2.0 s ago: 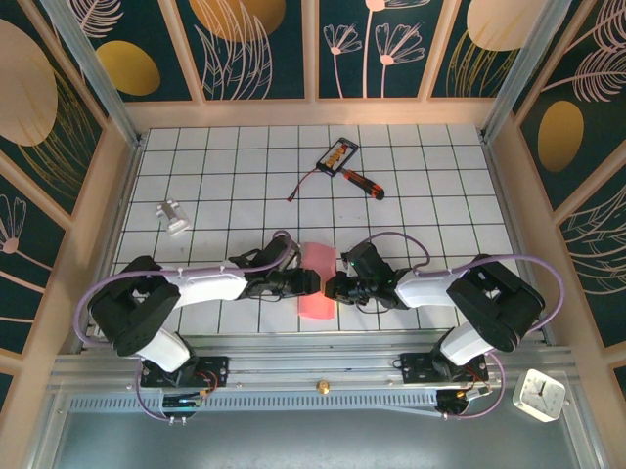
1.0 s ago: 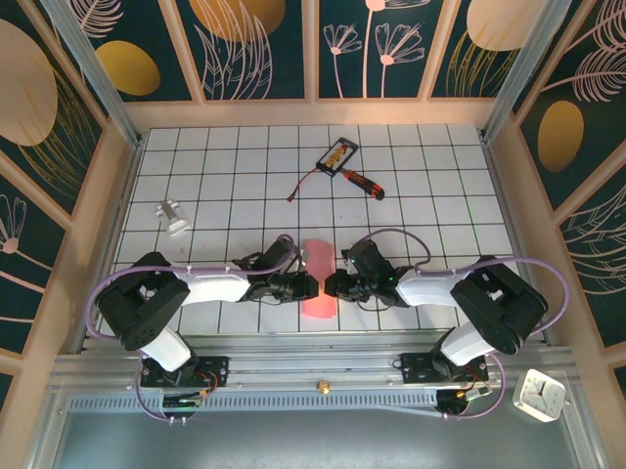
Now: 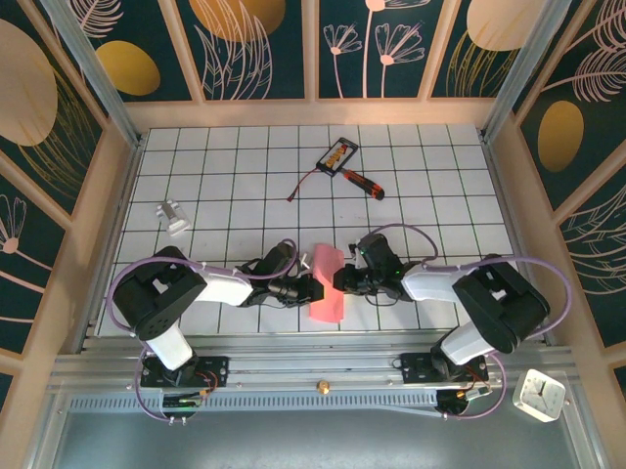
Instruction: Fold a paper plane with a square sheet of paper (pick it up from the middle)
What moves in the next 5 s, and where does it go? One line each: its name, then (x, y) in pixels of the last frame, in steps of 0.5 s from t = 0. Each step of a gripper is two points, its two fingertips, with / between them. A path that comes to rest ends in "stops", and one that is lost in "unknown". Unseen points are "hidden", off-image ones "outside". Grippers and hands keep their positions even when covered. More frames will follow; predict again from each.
robot's left gripper: (322, 297)/(325, 296) (304, 292)/(321, 289) (309, 299)/(323, 298) (314, 302)/(321, 302) (316, 306)/(319, 305) (317, 306)/(318, 305) (313, 306)/(320, 304) (303, 293)/(321, 291) (308, 302)/(321, 303) (317, 305)/(324, 305) (310, 309)/(313, 308)
robot's right gripper: (334, 283)/(337, 284) (333, 284)/(335, 284) (333, 284)/(335, 284) (332, 283)/(335, 284) (335, 279)/(341, 281) (329, 269)/(335, 271) (330, 272)/(334, 273) (331, 272)/(335, 273) (331, 272)/(335, 273) (331, 272)/(335, 273) (333, 274)/(339, 275)

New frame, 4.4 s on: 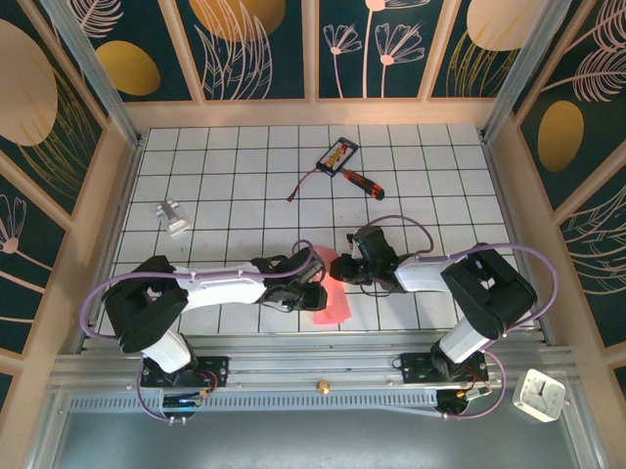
robot's left gripper: (314, 303)/(322, 303) (311, 308)/(315, 307) (313, 307)/(315, 306) (311, 310)/(313, 310) (311, 311)/(312, 310) (311, 311)/(313, 310) (311, 310)/(314, 310) (311, 303)/(320, 300) (312, 280)/(322, 278) stops
robot's right gripper: (331, 272)/(335, 273) (332, 274)/(338, 275) (333, 275)/(339, 276) (335, 278)/(339, 279) (332, 264)/(336, 265) (326, 260)/(330, 261) (331, 266)/(334, 267) (334, 268)/(336, 269) (334, 268)/(337, 269) (336, 262)/(340, 263) (337, 265)/(341, 266)

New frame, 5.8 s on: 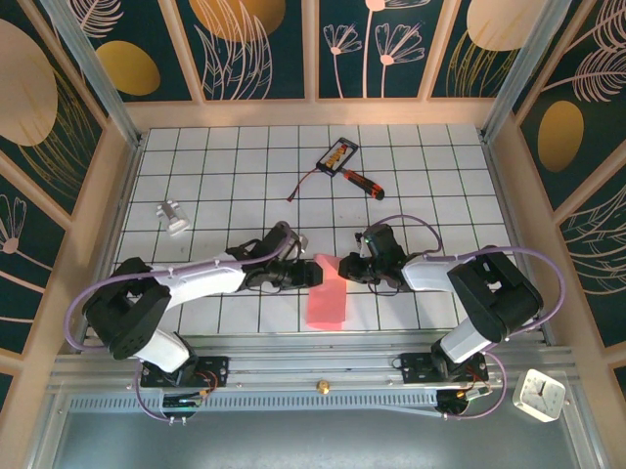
robot's left gripper: (305, 282)/(320, 280) (305, 310)/(318, 309) (309, 313)/(311, 313) (307, 315)/(312, 314) (305, 316)/(307, 316) (302, 318)/(303, 318) (302, 318)/(303, 318) (302, 318)/(303, 318) (302, 318)/(304, 317) (307, 296)/(317, 294) (314, 296)/(316, 296)
robot's right gripper: (339, 271)/(342, 272) (340, 271)/(342, 272) (340, 271)/(342, 272) (339, 271)/(342, 272) (338, 271)/(342, 272) (335, 268)/(342, 269) (333, 275)/(338, 275) (331, 282)/(336, 282) (335, 290)/(339, 291) stops

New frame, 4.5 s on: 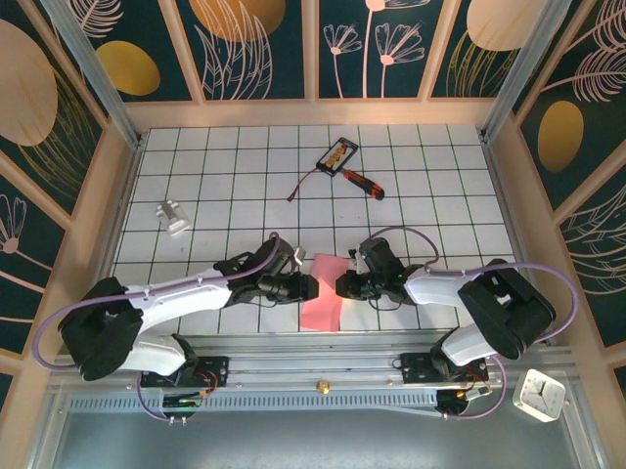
robot's left gripper: (308, 295)/(318, 294) (314, 296)/(315, 296) (301, 296)/(303, 296) (317, 293)/(322, 292) (311, 283)/(316, 283) (315, 276)/(318, 276) (314, 264)/(319, 263) (315, 265)/(320, 265) (310, 261)/(316, 260) (308, 297)/(312, 296) (305, 300)/(307, 299)

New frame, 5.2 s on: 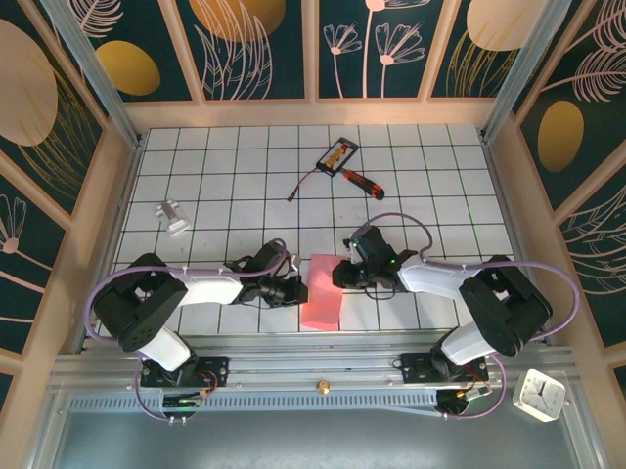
robot's left gripper: (306, 299)/(307, 299) (307, 299)/(307, 299) (308, 297)/(308, 297) (308, 293)/(308, 293) (309, 293)/(309, 293) (309, 292)/(309, 292) (308, 290)/(312, 290) (312, 277)/(313, 277) (310, 280)/(311, 280) (307, 294)/(308, 294) (309, 306)/(309, 306)
robot's right gripper: (334, 280)/(339, 280) (310, 273)/(311, 273) (308, 276)/(309, 276) (308, 259)/(308, 260) (310, 235)/(311, 235) (314, 240)/(314, 241) (310, 254)/(310, 254) stops

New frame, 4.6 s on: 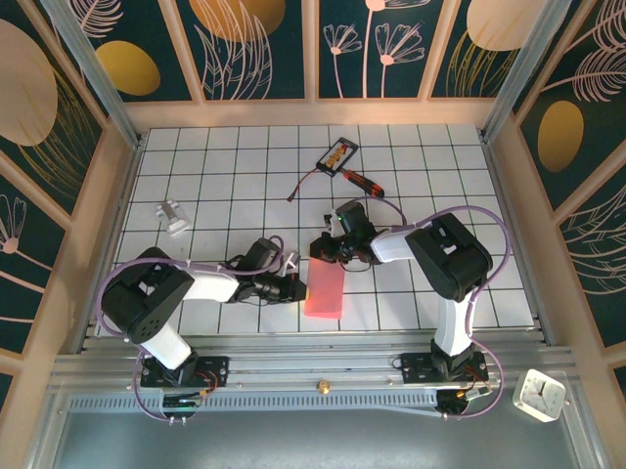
robot's left gripper: (308, 297)/(308, 297) (309, 307)/(309, 307) (307, 318)/(307, 318) (313, 301)/(314, 301) (320, 293)/(320, 293) (317, 298)/(317, 298) (317, 298)/(317, 298) (316, 287)/(324, 291) (325, 294)/(333, 308) (333, 293)/(339, 305) (336, 297)/(337, 300)
robot's right gripper: (310, 254)/(311, 255) (310, 254)/(311, 254) (311, 254)/(311, 254) (320, 247)/(323, 247) (351, 289)/(359, 291) (347, 305)/(354, 308) (346, 305)/(347, 305) (342, 298)/(342, 299) (340, 294)/(340, 294) stops

